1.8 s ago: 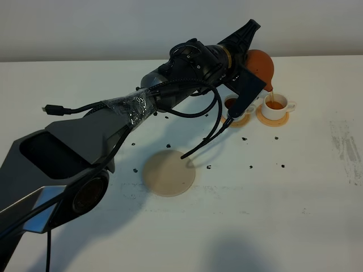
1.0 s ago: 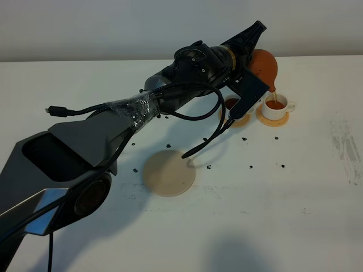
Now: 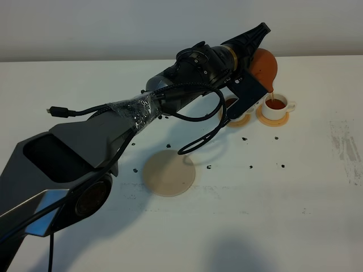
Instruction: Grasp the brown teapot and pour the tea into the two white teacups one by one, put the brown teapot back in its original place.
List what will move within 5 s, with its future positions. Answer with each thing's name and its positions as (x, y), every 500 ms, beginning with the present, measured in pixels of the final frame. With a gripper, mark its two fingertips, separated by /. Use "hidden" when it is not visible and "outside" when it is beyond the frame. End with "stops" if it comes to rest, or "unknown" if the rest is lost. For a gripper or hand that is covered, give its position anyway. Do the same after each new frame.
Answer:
brown teapot: (260, 67) (259, 67) (259, 66) (259, 66) (261, 70) (261, 59) (260, 62) (257, 85) (255, 108) (255, 123) (256, 137)
black robot gripper: (246, 53)/(243, 50) (246, 52)/(243, 49) (246, 51)/(243, 49) (246, 51)/(243, 49) (246, 57)/(242, 55) (241, 61)/(238, 58) (238, 73)/(234, 69) (235, 98)/(231, 94) (232, 122)/(228, 118) (233, 138)/(229, 134) (234, 151)/(230, 147)

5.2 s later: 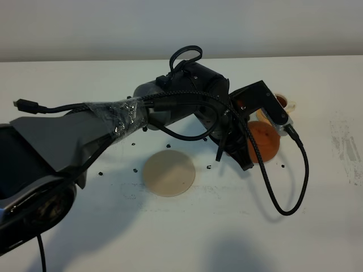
brown teapot: (257, 142) (250, 143) (229, 134) (180, 149) (167, 163) (163, 165) (161, 168) stops
black robot gripper: (235, 156)/(231, 152) (227, 157)/(223, 153) (207, 148)/(203, 144) (157, 163)/(153, 159) (145, 178)/(141, 174) (142, 181)/(138, 177) (141, 184)/(135, 178) (141, 184)/(130, 175) (126, 170)/(104, 159) (45, 146)/(21, 139) outside

